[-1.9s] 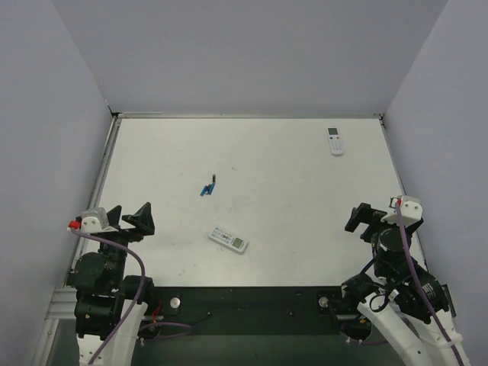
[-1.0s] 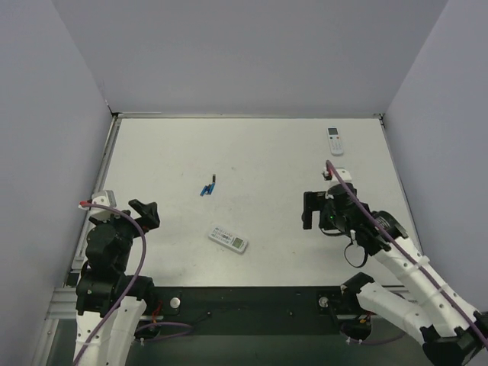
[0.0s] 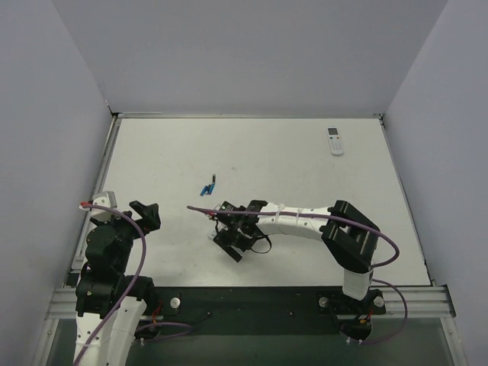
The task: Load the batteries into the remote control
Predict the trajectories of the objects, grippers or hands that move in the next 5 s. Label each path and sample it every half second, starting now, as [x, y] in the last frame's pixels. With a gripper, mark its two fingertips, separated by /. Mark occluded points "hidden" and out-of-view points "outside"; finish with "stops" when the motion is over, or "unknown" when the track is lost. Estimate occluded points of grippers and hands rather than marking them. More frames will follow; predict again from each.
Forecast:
white remote control: [228, 239] [227, 239] [236, 218] [240, 209] [242, 209] [242, 209] [245, 209] [250, 210] [253, 212] [250, 218] [256, 217]
robot's left gripper: [130, 212]/[155, 204] [139, 211]/[163, 204] [178, 213]/[192, 208] [209, 217]/[222, 215] [226, 209]/[241, 210] [238, 214]/[249, 214] [237, 210]/[243, 212] [238, 210]/[243, 217] [245, 213]/[249, 221] [235, 204]/[246, 223] [210, 206]/[225, 209]
robot's right gripper: [237, 258]/[253, 238] [237, 254]/[245, 243] [242, 238]/[252, 232] [240, 232]/[250, 228] [240, 232]/[250, 229] [240, 233]/[250, 229] [245, 231]/[264, 224] [251, 201]/[275, 195] [245, 216]/[263, 211] [254, 218]/[265, 214] [259, 223]/[268, 212]

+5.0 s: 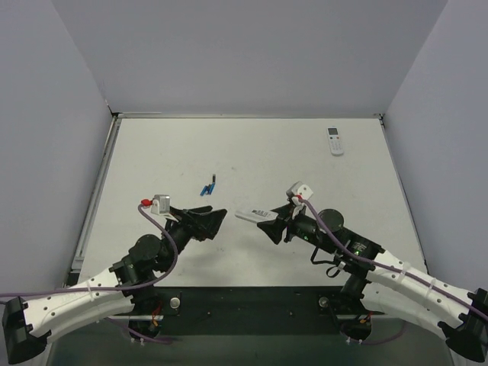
white remote control: [256, 217] [253, 204] [251, 210] [250, 214] [233, 208] [236, 217] [236, 218] [235, 217] [236, 217] [234, 217] [230, 216]
robot's left gripper: [210, 206]/[225, 209] [228, 208]/[234, 201] [240, 202]/[242, 196] [239, 203]/[240, 201] [219, 196]/[221, 194] [227, 206]/[230, 205] [230, 207]/[232, 206] [227, 205]/[231, 203] stops
robot's right gripper: [258, 223]/[268, 212] [253, 215]/[263, 203] [250, 220]/[259, 207] [251, 228]/[260, 214] [262, 236]/[276, 214] [244, 238]/[259, 216] [240, 235]/[250, 224] [238, 234]/[248, 225] [238, 231]/[249, 225] [237, 235]/[249, 228] [232, 235]/[251, 224]

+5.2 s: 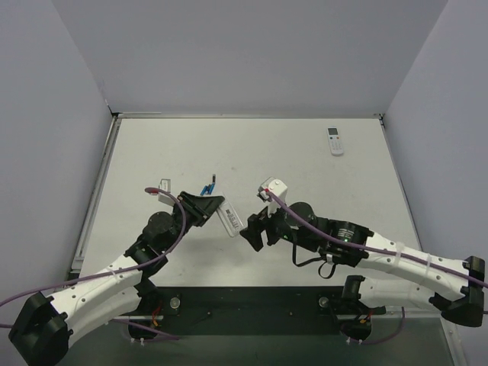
white remote control: [228, 215] [232, 224] [235, 229] [237, 231] [239, 232] [240, 232] [240, 231] [239, 231] [237, 231] [233, 227] [229, 220]
robot's left gripper: [219, 199]/[222, 196] [229, 208]/[231, 205] [233, 210]/[236, 208] [237, 213]/[239, 211] [239, 214]/[241, 211] [239, 214]/[241, 212] [239, 215]/[241, 213] [244, 221]/[247, 219] [238, 214]/[240, 211] [223, 207]/[225, 204] [220, 206]/[222, 203]
robot's right gripper: [241, 232]/[257, 216] [246, 248]/[253, 220] [244, 249]/[246, 225] [243, 249]/[245, 227] [241, 248]/[243, 226] [243, 247]/[245, 226] [245, 247]/[245, 228] [243, 235]/[245, 223] [246, 241]/[255, 214] [237, 246]/[256, 224] [230, 242]/[246, 228]

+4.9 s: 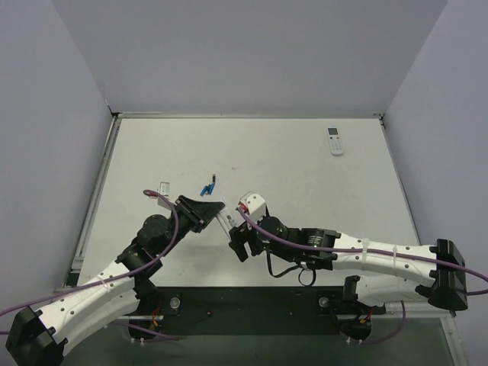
white remote control: [229, 220] [229, 219] [229, 218] [228, 219] [227, 220] [227, 223] [229, 227] [234, 234] [237, 235] stops
robot's left gripper: [220, 206]/[222, 203] [220, 205]/[222, 202] [226, 214]/[234, 207] [221, 208]/[227, 201] [219, 208]/[224, 202] [220, 206]/[222, 203] [219, 209]/[221, 206] [231, 221]/[234, 219] [238, 221]/[240, 218] stops
robot's right gripper: [230, 243]/[248, 228] [231, 239]/[242, 229] [230, 236]/[241, 225] [229, 239]/[240, 228] [229, 239]/[240, 228] [229, 239]/[241, 228] [234, 242]/[252, 214] [248, 253]/[254, 218] [246, 257]/[248, 227] [244, 253]/[246, 225] [244, 253]/[247, 226]

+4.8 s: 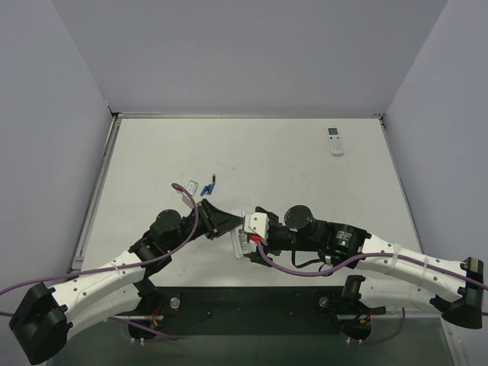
white remote control: [239, 235] [239, 233] [239, 233] [239, 233] [239, 233] [239, 230] [234, 227] [234, 225] [233, 225] [228, 235] [221, 240]
robot's left gripper: [241, 220]/[243, 218] [240, 220]/[242, 217] [239, 219]/[241, 217] [239, 220]/[241, 218] [240, 220]/[242, 218] [239, 218]/[242, 215] [233, 214]/[237, 212] [232, 213]/[236, 211] [230, 213]/[234, 211] [229, 228]/[234, 227] [216, 229]/[222, 228]
robot's right gripper: [244, 253]/[247, 226] [244, 251]/[246, 228] [244, 247]/[246, 228] [242, 249]/[244, 229] [244, 245]/[245, 231] [244, 241]/[245, 230] [240, 238]/[241, 228] [241, 234]/[242, 226] [245, 229]/[246, 222] [246, 212]/[248, 206] [261, 219]/[270, 209]

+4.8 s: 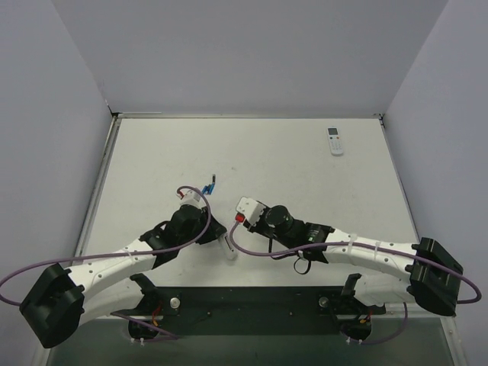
white remote control: [224, 241] [213, 238] [202, 236] [194, 240] [191, 242] [190, 242] [190, 243] [191, 243] [193, 245] stops
black battery: [214, 178] [214, 178] [214, 178] hidden hidden hidden hidden [218, 187] [218, 191] [218, 193] hidden
robot's left gripper: [220, 230]/[225, 229] [209, 224]/[214, 222] [195, 223]/[200, 221] [181, 230]/[187, 228] [180, 230]/[186, 228] [181, 231]/[186, 229] [181, 231]/[186, 229] [182, 232]/[188, 230] [183, 232]/[188, 230] stops
robot's right gripper: [253, 217]/[257, 210] [265, 229]/[287, 217] [250, 218]/[271, 208] [229, 192]/[243, 188] [214, 178]/[222, 175] [214, 176]/[222, 174] [216, 178]/[221, 176] [229, 184]/[233, 182] [227, 193]/[237, 186] [220, 196]/[227, 187] [218, 198]/[221, 194]

